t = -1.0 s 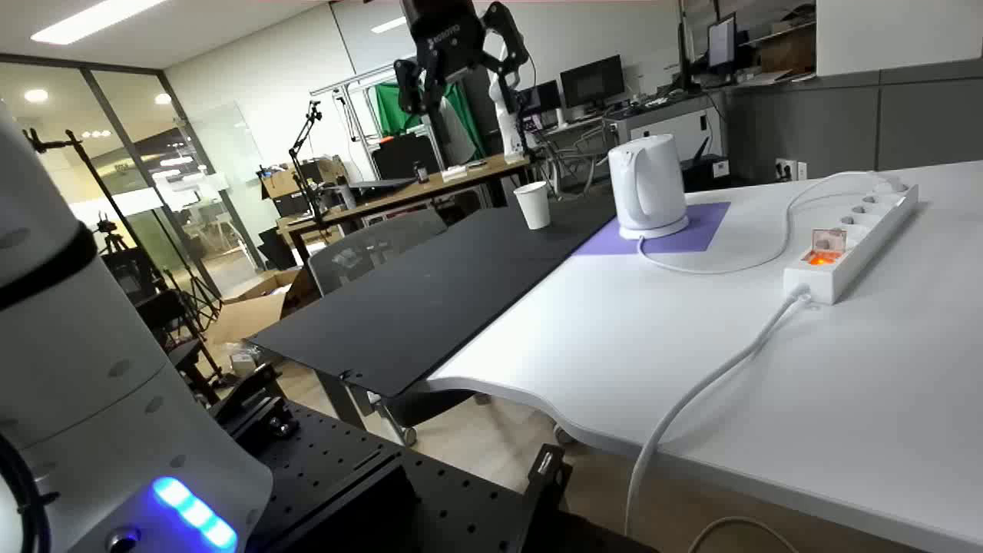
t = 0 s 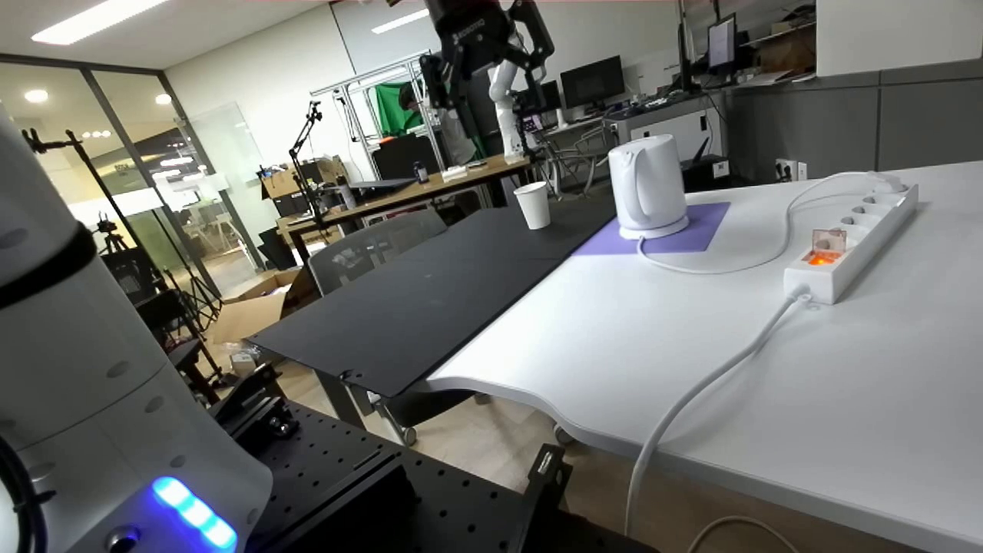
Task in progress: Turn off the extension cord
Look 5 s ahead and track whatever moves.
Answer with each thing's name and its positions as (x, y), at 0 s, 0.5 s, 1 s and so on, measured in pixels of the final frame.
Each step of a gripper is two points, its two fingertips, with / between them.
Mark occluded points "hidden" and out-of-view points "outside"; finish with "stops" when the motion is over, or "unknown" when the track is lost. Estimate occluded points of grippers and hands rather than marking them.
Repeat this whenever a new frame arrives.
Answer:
gripper: (541, 106)/(478, 134) (666, 131)/(626, 141) (727, 161)/(724, 161) (763, 181)/(763, 181) (761, 183)/(760, 183) (788, 226)/(787, 226) (798, 249)/(797, 249) (806, 251)/(805, 251) (817, 257)/(816, 257) stops

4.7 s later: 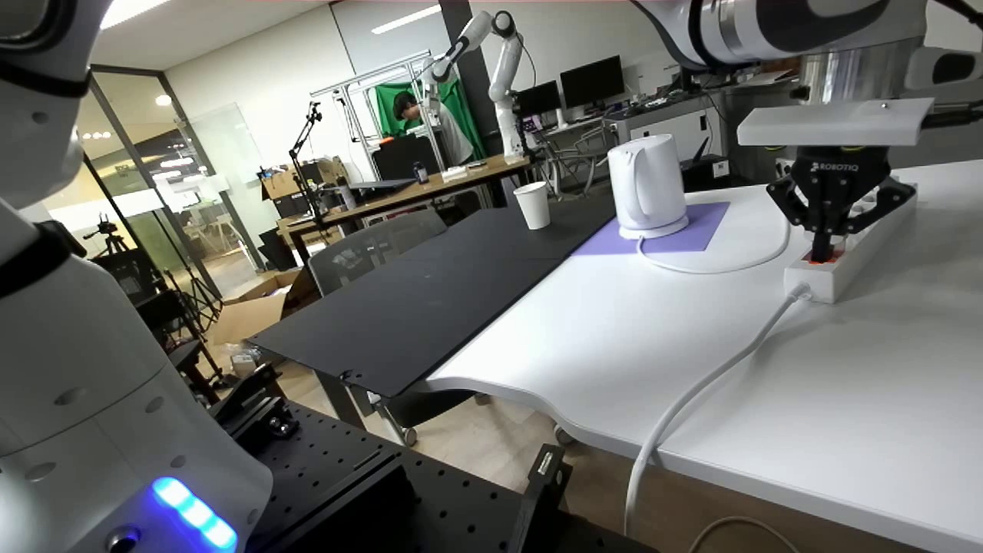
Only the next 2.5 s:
gripper: (823, 260)/(823, 259) (822, 258)/(821, 258) (815, 255)/(815, 255) (805, 252)/(804, 252) (771, 204)/(770, 205) (734, 174)/(734, 174)

